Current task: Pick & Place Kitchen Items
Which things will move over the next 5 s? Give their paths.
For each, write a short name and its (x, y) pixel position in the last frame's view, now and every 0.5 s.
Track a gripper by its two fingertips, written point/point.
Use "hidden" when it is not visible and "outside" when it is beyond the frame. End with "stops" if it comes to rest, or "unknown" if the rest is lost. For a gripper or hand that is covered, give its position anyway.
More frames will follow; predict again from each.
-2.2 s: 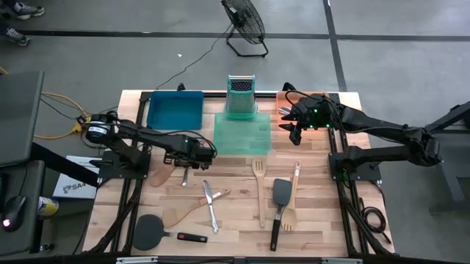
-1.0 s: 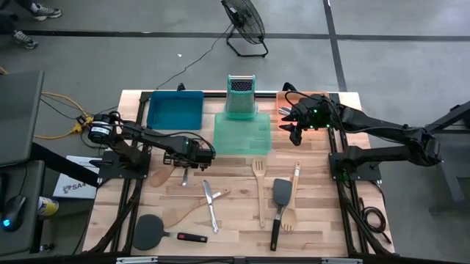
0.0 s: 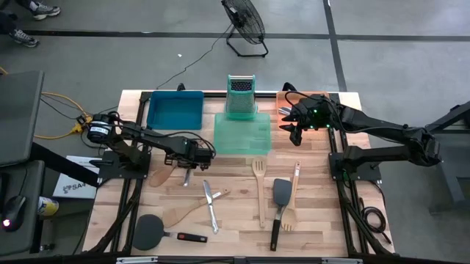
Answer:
silver table knife: (191, 161) (191, 161) (193, 159) (198, 144) (221, 125) (237, 119) (249, 117) (261, 114) stops
robot's left gripper: (186, 166)/(187, 166) (187, 167)/(188, 167) (190, 164)/(191, 164) (196, 147)/(197, 147) (222, 125)/(223, 126) (249, 111)/(250, 113) (257, 111)/(258, 112) (261, 116)/(262, 118) stops
robot's right gripper: (279, 126)/(281, 120) (279, 126)/(281, 120) (279, 127)/(281, 121) (280, 128)/(282, 122) (279, 132)/(280, 126) (276, 134)/(275, 127) (265, 131)/(263, 117) (255, 129)/(253, 116) (254, 124)/(253, 120) stops

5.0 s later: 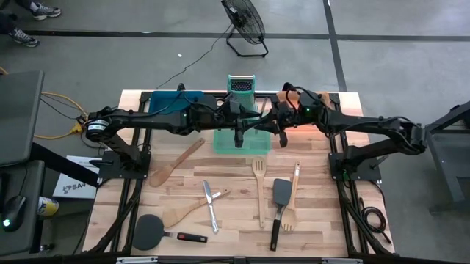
silver table knife: (261, 115) (270, 106) (283, 95) (300, 87) (303, 97) (304, 111) (303, 115) (301, 116) stops
robot's left gripper: (261, 115)/(262, 120) (248, 110)/(250, 116) (228, 101)/(231, 106) (218, 99)/(222, 104) stops
robot's right gripper: (255, 125)/(254, 123) (265, 114)/(265, 112) (282, 102)/(283, 100) (305, 98)/(307, 96) (314, 107)/(315, 105) (315, 113)/(316, 111) (313, 118)/(314, 117) (309, 115)/(310, 114) (305, 118)/(306, 116) stops

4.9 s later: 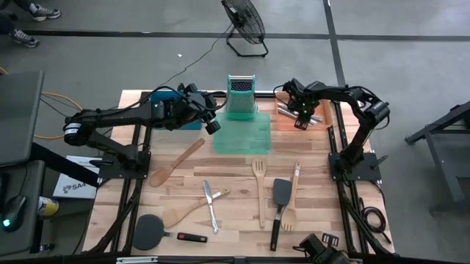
robot's left gripper: (216, 100)/(219, 105) (216, 100)/(219, 105) (214, 101)/(218, 106) (214, 103)/(217, 108) (215, 117)/(218, 120) (205, 138)/(209, 140) (199, 161)/(204, 162) (208, 185)/(213, 186) (207, 203)/(213, 203) (210, 209)/(216, 209) (205, 209)/(216, 210)
robot's right gripper: (305, 120)/(306, 116) (306, 114)/(308, 108) (304, 107)/(308, 101) (300, 102)/(305, 98) (297, 104)/(302, 99) (290, 111)/(295, 107) (286, 118)/(291, 114) (283, 125)/(287, 120) (283, 128)/(286, 123) stops

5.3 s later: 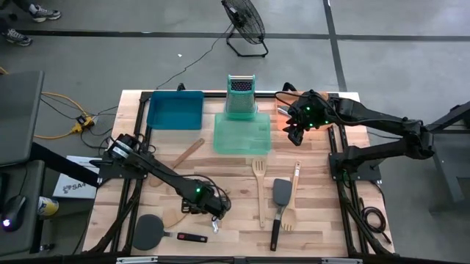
silver table knife: (211, 207) (211, 207) (211, 207) (210, 207) (210, 207) (211, 208) (212, 205) (229, 182) (246, 160) (263, 138) (269, 133)
robot's left gripper: (204, 210)/(215, 210) (203, 209)/(214, 208) (203, 210)/(213, 209) (206, 213)/(213, 212) (208, 212)/(211, 212) (209, 212)/(210, 212) (212, 210)/(213, 210) (224, 203)/(225, 203) (247, 171)/(248, 172) (263, 144)/(264, 144) (269, 138)/(270, 138)
robot's right gripper: (283, 129)/(286, 123) (283, 129)/(286, 123) (283, 129)/(286, 123) (283, 129)/(286, 123) (283, 129)/(286, 123) (283, 130)/(286, 123) (283, 130)/(286, 123) (283, 132)/(285, 125) (283, 147)/(282, 140) (281, 155)/(278, 149) (273, 155)/(269, 148)

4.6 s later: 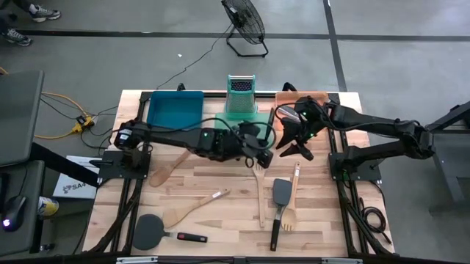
silver table knife: (266, 134) (270, 133) (273, 131) (274, 134) (276, 141) (276, 152) (273, 147) stops
robot's left gripper: (266, 141)/(267, 141) (269, 138)/(270, 139) (274, 136)/(275, 136) (275, 138)/(276, 139) (275, 137)/(275, 137) (275, 138)/(275, 138) (273, 139)/(273, 139) (266, 141)/(266, 141) (249, 144)/(249, 144) (240, 144)/(240, 144) (240, 146)/(240, 146)
robot's right gripper: (279, 155)/(276, 149) (273, 155)/(268, 146) (269, 156)/(263, 144) (269, 155)/(267, 152) (268, 153)/(268, 153) (268, 152)/(268, 152) (272, 148)/(272, 148) (279, 143)/(279, 143) (280, 144)/(280, 144) (278, 152)/(279, 152) (276, 156)/(276, 156)

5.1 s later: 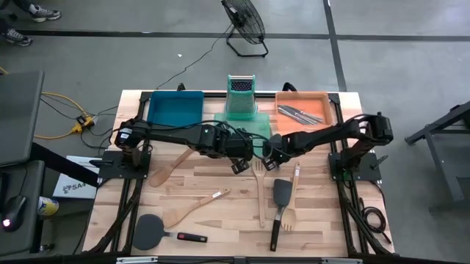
silver table knife: (273, 147) (274, 150) (277, 156) (283, 159) (289, 164) (290, 176) (290, 188) (289, 198) (288, 209) (287, 213) (287, 213)
wooden fork with white label: (292, 198) (292, 198) (292, 198) (294, 198) (296, 198) (302, 200) (304, 203) stops
robot's left gripper: (239, 146)/(239, 146) (237, 146)/(237, 146) (237, 146)/(237, 146) (237, 146)/(237, 146) (237, 147)/(237, 147) (237, 147)/(237, 147) (237, 150)/(237, 150) (237, 153)/(237, 153) (240, 155)/(240, 155) (241, 158)/(241, 158) (240, 163)/(240, 163)
robot's right gripper: (276, 158)/(276, 158) (277, 162)/(277, 162) (281, 166)/(282, 166) (289, 171)/(289, 171) (297, 179)/(297, 179) (296, 192)/(296, 192) (291, 203)/(291, 203) (289, 213)/(289, 213) (289, 232)/(289, 232) (286, 239)/(286, 239) (286, 226)/(286, 225)

